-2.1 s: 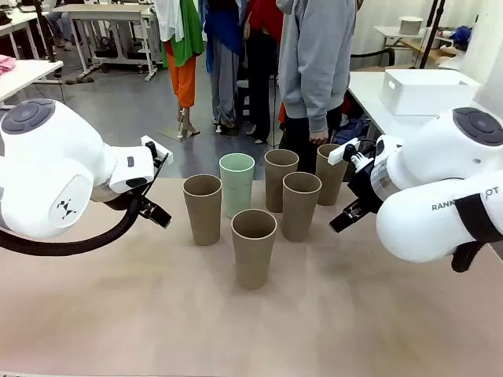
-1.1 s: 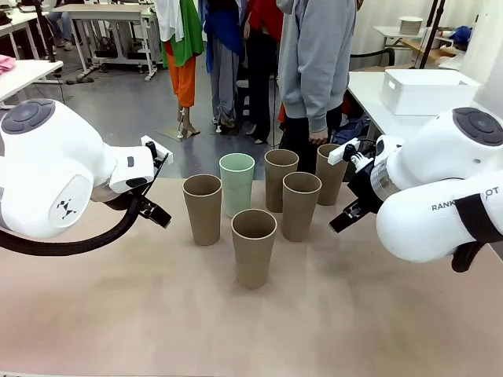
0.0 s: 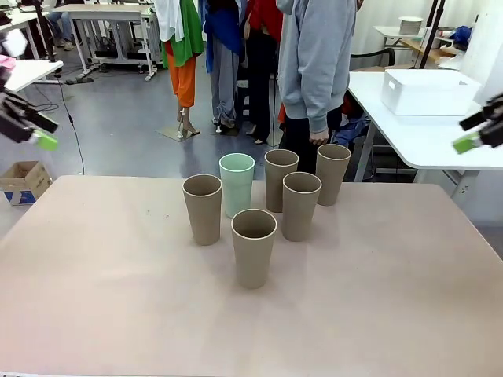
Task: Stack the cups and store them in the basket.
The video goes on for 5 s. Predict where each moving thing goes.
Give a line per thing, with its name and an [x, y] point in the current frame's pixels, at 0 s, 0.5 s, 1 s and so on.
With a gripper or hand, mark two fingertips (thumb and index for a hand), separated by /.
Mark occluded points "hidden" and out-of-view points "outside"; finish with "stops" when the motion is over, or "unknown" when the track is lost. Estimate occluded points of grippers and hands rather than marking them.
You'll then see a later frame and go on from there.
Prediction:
hand on the left: [326, 142]/[322, 144] [326, 142]/[322, 144] [327, 142]/[323, 144] [324, 142]/[320, 143] [311, 139]/[307, 141] [298, 136]/[293, 138] [280, 136]/[275, 138] [243, 147]/[238, 149] [207, 158]/[201, 160] [194, 160]/[189, 163] [188, 161]/[182, 163]
hand on the right: outside outside outside outside outside outside [322, 121]/[324, 123] [311, 135]/[313, 137] [299, 148]/[303, 151] [281, 152]/[284, 155] [281, 152]/[284, 156]
robot's left gripper: [50, 149]/[54, 131] [2, 164]/[19, 141] [0, 172]/[19, 145] [8, 175]/[27, 147] stops
robot's right gripper: [466, 131]/[461, 150] [498, 153]/outside outside stops

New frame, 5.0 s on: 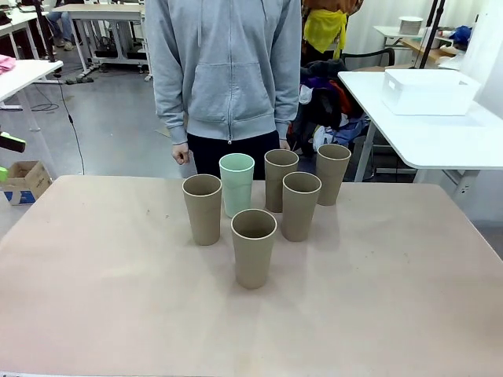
hand on the left: [188, 161]/[182, 163] [188, 162]/[183, 164] [192, 162]/[186, 165] [198, 162]/[192, 164] stops
robot's left gripper: [7, 175]/[25, 148] [7, 175]/[25, 148] [7, 175]/[25, 148] [38, 179]/[55, 158] [86, 182]/[102, 165] [116, 188]/[129, 170] [120, 194]/[132, 176] [138, 211]/[148, 192] [156, 215]/[166, 194] [159, 214]/[167, 193] [162, 217]/[171, 195]
robot's right gripper: outside outside outside [456, 135]/[460, 155] [404, 131]/[409, 146] [396, 150]/[402, 163] [394, 148]/[400, 161] [364, 163]/[370, 174] [352, 170]/[359, 182] [348, 172]/[354, 185] [345, 171]/[351, 184]

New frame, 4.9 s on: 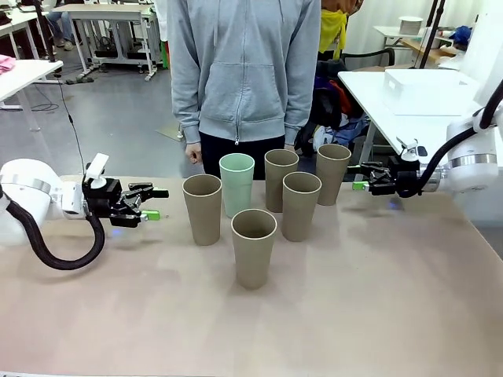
robot's left gripper: [160, 216]/[169, 194] [168, 211]/[176, 189] [172, 214]/[179, 192] [179, 224]/[188, 201] [187, 230]/[197, 207] [188, 227]/[199, 204] [190, 226]/[201, 203] [190, 225]/[201, 202] [193, 223]/[204, 200] [200, 227]/[211, 204] [205, 229]/[216, 206]
robot's right gripper: [347, 172]/[353, 185] [341, 166]/[345, 179] [337, 166]/[341, 179] [338, 168]/[341, 181] [336, 168]/[339, 181] [333, 168]/[335, 181] [328, 169]/[331, 182] [322, 171]/[325, 184] [320, 172]/[323, 184] stops

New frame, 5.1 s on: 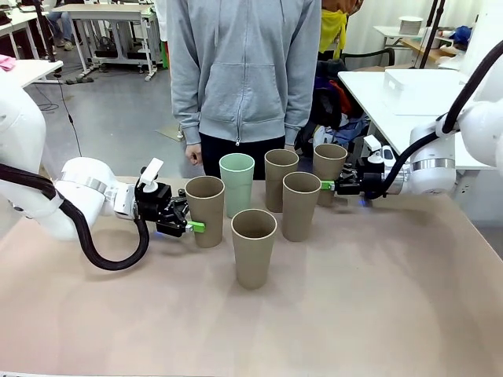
brown cup: [206, 211] [207, 212] [206, 211] [205, 211] [196, 205] [185, 198] [167, 201] [146, 200] [138, 198] [140, 199] [143, 200]
brown cup: [328, 174] [327, 174] [326, 174] [326, 173] [330, 172] [335, 171] [361, 177] [374, 194] [385, 202] [394, 200] [394, 195]
robot's left gripper: [206, 229]/[217, 206] [210, 230]/[221, 207] [213, 231]/[224, 208] [213, 225]/[222, 207] [207, 215]/[213, 202] [195, 214]/[204, 193] [179, 221]/[190, 197] [149, 214]/[157, 186] [149, 220]/[157, 193] [152, 214]/[159, 186] [155, 218]/[161, 190]
robot's right gripper: [316, 171]/[319, 183] [316, 171]/[319, 184] [314, 169]/[317, 181] [312, 170]/[314, 179] [317, 171]/[320, 181] [320, 170]/[323, 180] [347, 170]/[351, 185] [355, 190]/[360, 208] [360, 197]/[367, 218] [373, 193]/[382, 214] [371, 189]/[381, 210]

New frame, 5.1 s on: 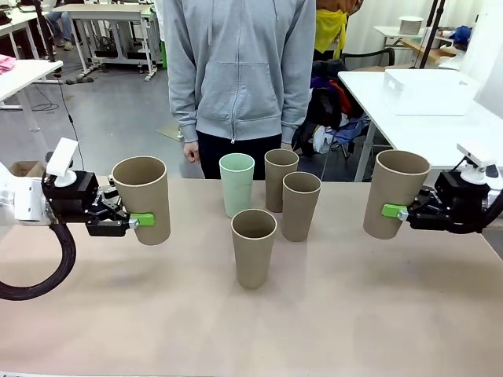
mint green cup: [237, 185] [237, 185] [237, 185] [237, 185] [234, 170] [216, 135] [157, 116] [136, 141] [139, 175] stops
brown cup: [281, 181] [281, 181] [281, 181] [281, 181] [288, 159] [317, 116] [386, 120] [409, 145] [403, 169] stops
brown cup: [300, 207] [300, 207] [300, 207] [300, 207] [300, 207] [300, 207] [300, 207] [300, 207] [300, 207] [312, 170] [383, 84]
brown cup: [253, 248] [253, 248] [253, 248] [253, 248] [253, 248] [253, 248] [253, 248] [253, 248] [253, 248] [254, 221] [196, 114]
hand on the left: [199, 160]/[193, 162] [199, 162]/[193, 164] [199, 164]/[193, 165] [219, 152]/[209, 151] [236, 127]/[222, 129] [221, 101]/[206, 107] [180, 90]/[139, 68] [166, 120]/[116, 101] [210, 174]/[176, 180] [268, 176]/[257, 193] [216, 76]/[174, 74]
hand on the right: [282, 156]/[285, 159] [283, 157]/[286, 161] [285, 159]/[288, 162] [275, 150]/[288, 152] [278, 121]/[299, 125] [313, 86]/[335, 89] [365, 96]/[412, 78] [377, 120]/[441, 98] [332, 155]/[382, 151] [304, 134]/[322, 152] [374, 53]/[411, 46]

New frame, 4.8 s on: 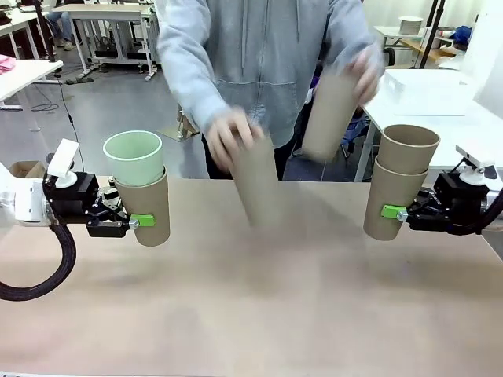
brown cup: [331, 115] [434, 71] [425, 108] [417, 132] [412, 147] stops
brown cup: [255, 181] [123, 56] [117, 94] [128, 130] [134, 152] stops
hand on the left: [263, 135]/[251, 148] [157, 29]/[87, 2] [162, 71]/[113, 46] [182, 109]/[159, 100] [193, 142]/[187, 144] [193, 170]/[189, 174] [191, 170]/[187, 173] [196, 169]/[193, 172] [197, 170]/[193, 173] [204, 170]/[200, 174] [226, 170]/[222, 174]
hand on the right: [343, 72]/[358, 92] [405, 48]/[469, 13] [379, 88]/[427, 67] [347, 123]/[368, 118] [316, 149]/[320, 155] [286, 166]/[288, 168] [287, 165]/[289, 167] [283, 170]/[286, 172] [283, 167]/[286, 169] [288, 148]/[291, 152] [292, 135]/[293, 138]

